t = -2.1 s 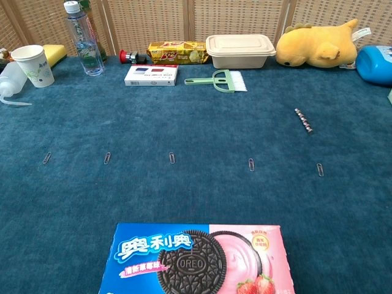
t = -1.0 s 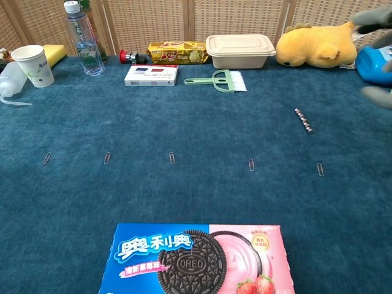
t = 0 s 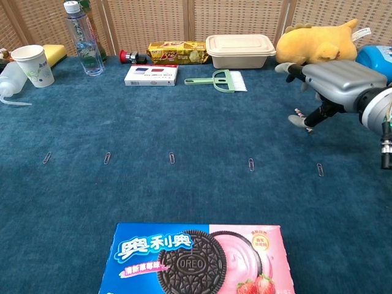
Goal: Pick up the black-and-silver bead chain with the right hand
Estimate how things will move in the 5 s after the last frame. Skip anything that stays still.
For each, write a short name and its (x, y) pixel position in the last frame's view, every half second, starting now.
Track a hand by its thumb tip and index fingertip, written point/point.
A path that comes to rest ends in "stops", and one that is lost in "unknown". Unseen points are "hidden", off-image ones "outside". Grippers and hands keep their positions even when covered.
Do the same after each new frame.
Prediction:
black-and-silver bead chain: (304, 121) (304, 121) (304, 121) (304, 121) (304, 121) (304, 121) (311, 118) (316, 116) (319, 114) stops
right five-fingered robot hand: (289, 118)/(276, 69) (285, 129)/(274, 99) (279, 138)/(274, 122) (290, 145)/(286, 129) (301, 145)/(297, 129) (307, 141)/(304, 126) (318, 134)/(315, 119) (314, 116)/(316, 104) (289, 94)/(308, 91) (290, 97)/(311, 95) (296, 100)/(317, 98)

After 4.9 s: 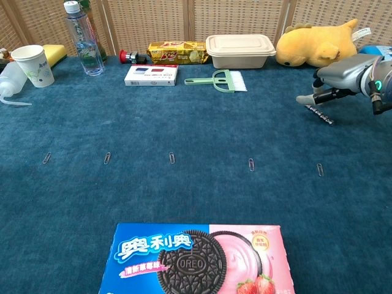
right five-fingered robot hand: (297, 99)/(319, 97) (290, 104)/(311, 103) (284, 110)/(304, 109) (281, 108)/(300, 105) (278, 85)/(283, 58) (280, 75)/(277, 39) (283, 99)/(288, 91) (287, 106)/(294, 103) (287, 111)/(291, 108) (289, 110)/(286, 100) (291, 107)/(287, 95)

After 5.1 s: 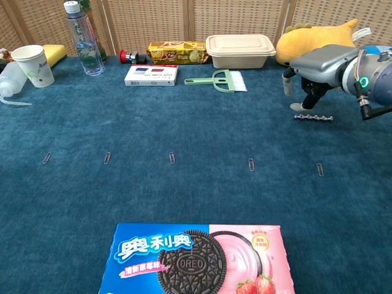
black-and-silver bead chain: (314, 118) (314, 118) (314, 118) (314, 118) (314, 118) (314, 118) (315, 119) (315, 118) (312, 116) (309, 110) (305, 118)
right five-fingered robot hand: (291, 106)/(288, 95) (291, 111)/(298, 107) (291, 115)/(292, 108) (294, 116)/(293, 109) (296, 116)/(294, 110) (298, 118)/(295, 112) (301, 120)/(301, 117) (303, 121)/(301, 118) (300, 117)/(299, 113) (301, 103)/(299, 100) (299, 108)/(296, 105)

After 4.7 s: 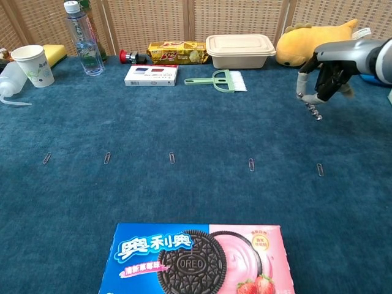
black-and-silver bead chain: (309, 107) (302, 125) (309, 149) (311, 154) (316, 149) (347, 143) (372, 149) (391, 157) (391, 159) (373, 149) (319, 126)
metal paper clip: (320, 170) (320, 170) (320, 170) (320, 170) (325, 164) (354, 159) (377, 167) hidden hidden hidden (323, 146)
right five-fingered robot hand: (303, 98)/(300, 95) (296, 115)/(293, 112) (304, 138)/(300, 136) (305, 144)/(300, 142) (310, 138)/(306, 135) (343, 130)/(338, 127) (369, 138)/(363, 135) (390, 145)/(385, 143) (391, 148)/(386, 145) (373, 137)/(368, 134) (318, 111)/(313, 109)

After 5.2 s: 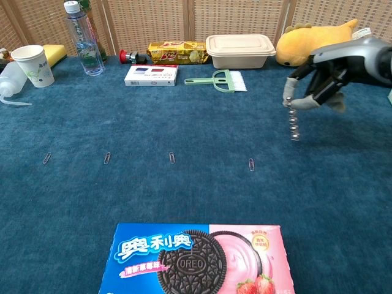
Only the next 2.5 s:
black-and-silver bead chain: (292, 118) (274, 109) (262, 126) stops
metal paper clip: (295, 139) (278, 129) (281, 131) stops
right five-fingered robot hand: (291, 104)/(287, 102) (271, 96)/(268, 93) (290, 67)/(278, 37) outside outside outside

